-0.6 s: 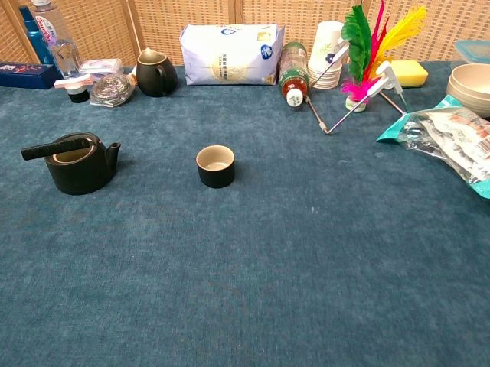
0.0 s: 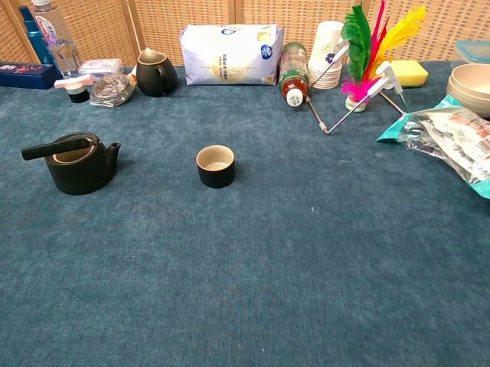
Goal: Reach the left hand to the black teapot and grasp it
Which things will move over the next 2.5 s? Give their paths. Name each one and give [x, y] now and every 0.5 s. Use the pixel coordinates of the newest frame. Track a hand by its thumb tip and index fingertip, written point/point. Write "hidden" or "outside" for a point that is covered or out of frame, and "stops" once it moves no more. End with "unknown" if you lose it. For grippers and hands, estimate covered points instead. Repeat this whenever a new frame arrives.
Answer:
left robot hand: outside [1, 180]/[17, 82] [71, 177]/[88, 88] [74, 170]/[86, 104] [64, 153]/[70, 128] [50, 147]/[52, 138]

